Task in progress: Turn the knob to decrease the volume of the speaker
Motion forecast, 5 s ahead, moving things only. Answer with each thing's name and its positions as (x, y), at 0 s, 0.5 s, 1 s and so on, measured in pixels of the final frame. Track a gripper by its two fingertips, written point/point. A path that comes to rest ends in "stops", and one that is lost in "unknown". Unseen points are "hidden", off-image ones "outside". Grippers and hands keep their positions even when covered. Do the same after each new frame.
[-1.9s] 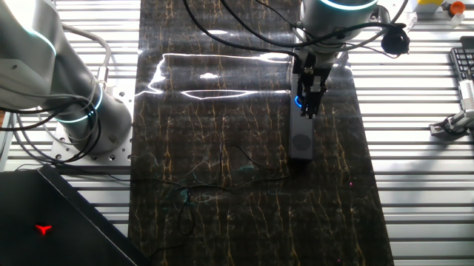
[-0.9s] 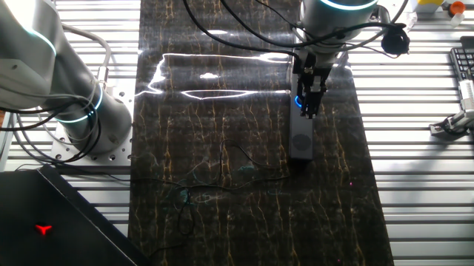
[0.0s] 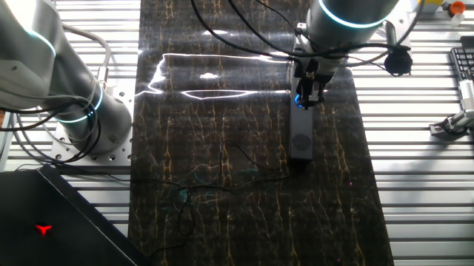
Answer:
gripper: (301, 86)/(301, 104) (300, 92)/(300, 93) (300, 96)/(300, 96) (305, 100)/(305, 100) (310, 98)/(310, 98) stops

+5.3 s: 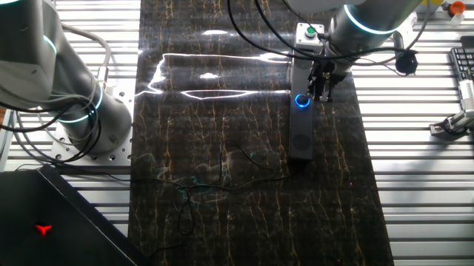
gripper: (309, 97)/(309, 97) (308, 97)/(308, 97) (305, 97)/(305, 97) (300, 96)/(303, 98) (292, 94)/(306, 100) (294, 99)/(305, 102) (294, 99)/(305, 102) (292, 99)/(307, 103) (292, 99)/(307, 102) (295, 98)/(310, 101) (291, 98)/(312, 103)

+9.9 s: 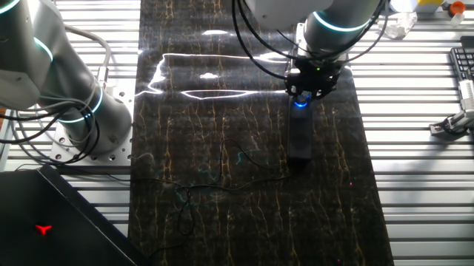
gripper: (297, 101)/(306, 102) (297, 102)/(306, 101) (297, 102)/(306, 100) (298, 103)/(306, 100) (298, 103)/(305, 99) (298, 104)/(305, 99) (299, 104)/(305, 98) (299, 104)/(305, 98) (300, 104)/(305, 98) (299, 103)/(309, 94) (300, 97)/(312, 90)

